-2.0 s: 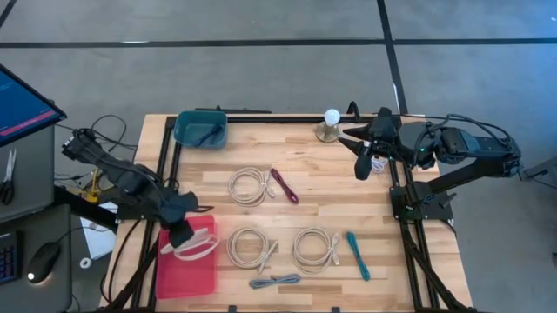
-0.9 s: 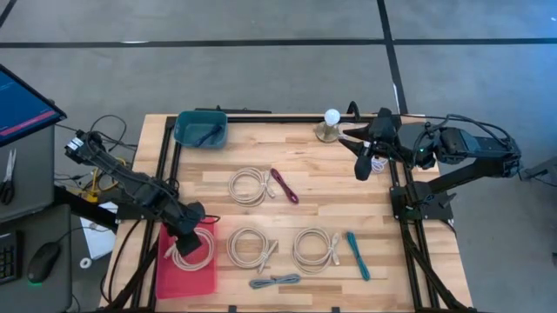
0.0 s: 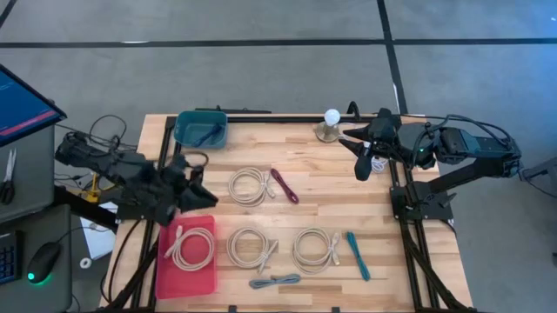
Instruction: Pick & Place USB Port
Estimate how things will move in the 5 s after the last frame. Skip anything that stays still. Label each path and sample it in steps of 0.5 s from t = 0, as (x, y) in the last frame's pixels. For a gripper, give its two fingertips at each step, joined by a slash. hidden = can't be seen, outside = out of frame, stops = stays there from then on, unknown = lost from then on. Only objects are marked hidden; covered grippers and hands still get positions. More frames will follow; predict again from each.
bundled teal cable: (358, 256) (358, 256) (358, 256) (358, 256) (358, 256) (358, 256) (358, 256) (358, 256) (358, 256) (359, 255) (352, 246)
robot's left gripper: (218, 200)/(215, 204) (212, 187)/(210, 192) (217, 171)/(216, 176) stops
robot's right gripper: (339, 139)/(343, 132) (339, 139)/(342, 132) (348, 149)/(352, 143) (363, 180)/(367, 177) (362, 206)/(368, 200) (358, 238)/(366, 229) (358, 255)/(365, 249) (353, 257)/(360, 251) (351, 257)/(357, 253) (357, 255)/(357, 255) (348, 243)/(348, 243)

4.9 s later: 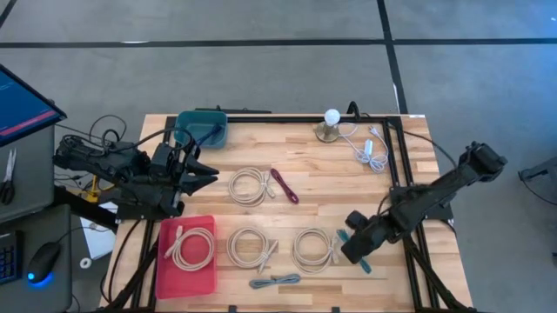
bundled teal cable: (354, 251) (343, 224) (329, 200) (315, 176) (302, 160) (298, 156) (290, 157) (272, 154) (257, 154) (253, 155) (251, 153)
robot's left gripper: (219, 172)/(217, 177) (218, 172)/(217, 177) (218, 172)/(217, 177) (220, 163)/(219, 168) (228, 150)/(228, 154) (250, 148)/(251, 151) (256, 138)/(257, 141) (257, 141)/(257, 148) (257, 141)/(257, 149) stops
robot's right gripper: (350, 248)/(350, 248) (340, 219)/(340, 219) (332, 179)/(332, 179) (316, 162)/(316, 162) (300, 157)/(300, 157) (297, 152)/(297, 152) (292, 154)/(292, 154) (273, 150)/(273, 150) (252, 153)/(252, 153) stops

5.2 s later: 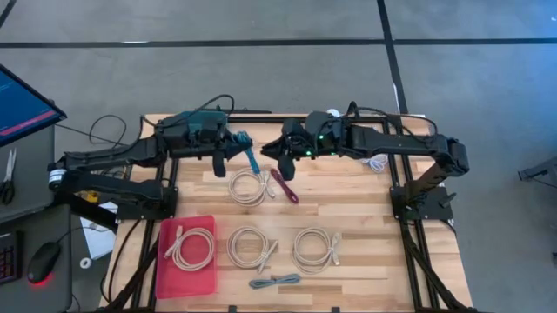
bundled teal cable: (249, 151) (207, 129) (190, 125) (183, 125) (183, 127) (184, 130) stops
robot's left gripper: (251, 141)/(251, 143) (208, 119)/(210, 121) (191, 117)/(193, 118) (181, 109)/(183, 110) (180, 115)/(183, 115) (180, 121)/(183, 121) (181, 120)/(185, 120) (181, 119)/(186, 118) (181, 115)/(186, 114) (179, 110)/(183, 107) (183, 110)/(185, 109)
robot's right gripper: (260, 151)/(261, 147) (291, 129)/(293, 126) (314, 133)/(316, 130) (333, 143)/(335, 140) stops

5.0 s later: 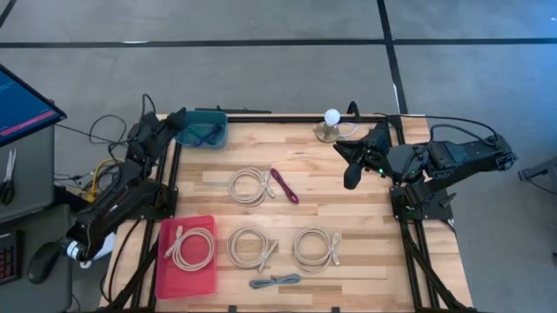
robot's left gripper: (183, 110)/(185, 109) (202, 126)/(202, 126) (220, 133)/(220, 133) (234, 140)/(234, 140) (229, 150)/(229, 150) (204, 153)/(204, 153) (221, 171)/(221, 171) (239, 187)/(240, 196) (241, 189)/(244, 202) stops
robot's right gripper: (334, 145)/(336, 142) (334, 146)/(335, 144) (333, 146)/(335, 144) (333, 148)/(335, 145) (334, 149)/(336, 146) (333, 161)/(334, 158) (328, 165)/(329, 163) stops

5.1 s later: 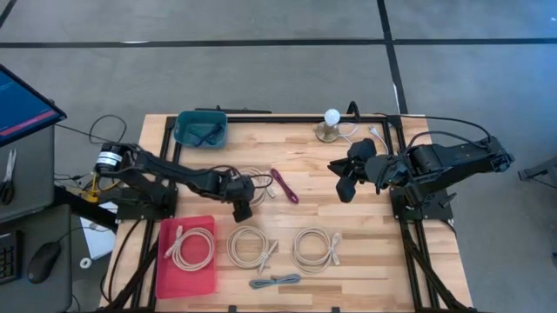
coiled beige USB cable: (250, 186) (250, 186) (249, 186) (251, 181) (232, 196) (213, 211) (195, 226) (184, 241) (186, 252) (186, 256) (186, 257)
robot's left gripper: (245, 192)/(248, 201) (248, 197)/(250, 205) (251, 199)/(252, 200) (252, 190)/(252, 192) (231, 198)/(231, 199) (215, 229)/(216, 230) (199, 223)/(200, 224) (186, 245)/(187, 246) (192, 257)/(193, 259) (194, 263)/(195, 265) (187, 265)/(192, 273)
robot's right gripper: (328, 166)/(329, 164) (328, 166)/(329, 163) (328, 166)/(329, 163) (328, 166)/(330, 163) (328, 161)/(330, 158) (329, 155)/(331, 152) stops

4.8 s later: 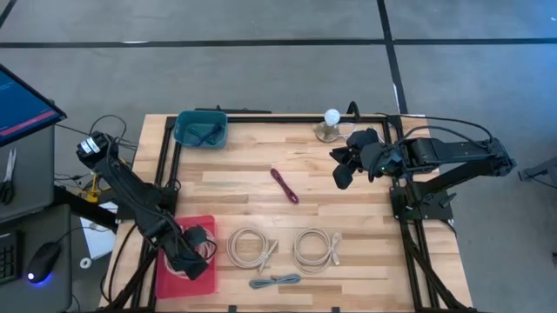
robot's left gripper: (194, 262)/(197, 266) (183, 267)/(189, 277) (206, 240)/(207, 243) (237, 204)/(236, 209) (238, 176)/(238, 181) (237, 168)/(238, 173) stops
robot's right gripper: (329, 153)/(331, 150) (330, 152)/(332, 150) (330, 152)/(332, 149) (329, 152)/(331, 150) (331, 158)/(333, 155) (336, 166)/(338, 163) (343, 165)/(345, 162) (335, 167)/(337, 164) (322, 172)/(326, 168) (307, 182)/(316, 173) (301, 193)/(309, 187)

